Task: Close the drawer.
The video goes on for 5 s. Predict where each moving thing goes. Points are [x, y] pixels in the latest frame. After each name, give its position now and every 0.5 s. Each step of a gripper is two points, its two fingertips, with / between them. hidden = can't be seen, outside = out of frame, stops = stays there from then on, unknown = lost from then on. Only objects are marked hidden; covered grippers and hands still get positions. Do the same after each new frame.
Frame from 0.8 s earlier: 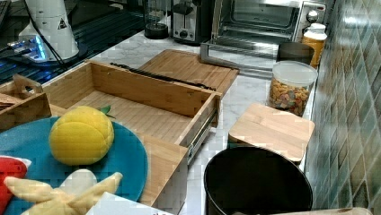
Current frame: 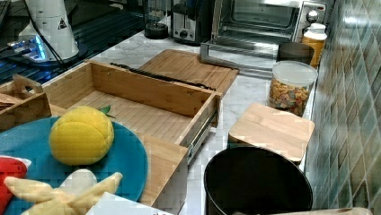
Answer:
wooden drawer with black handle: [135, 109] [135, 109] [135, 109] [135, 109] [135, 109] [132, 111] [115, 127] [92, 149] [73, 166] stops
black robot gripper: outside outside [193, 58]/[196, 57] [186, 64]/[189, 62] [172, 72]/[175, 71] [160, 82]/[163, 80] [146, 95]/[149, 93] [127, 113]/[131, 111] [108, 127]/[112, 124] stops

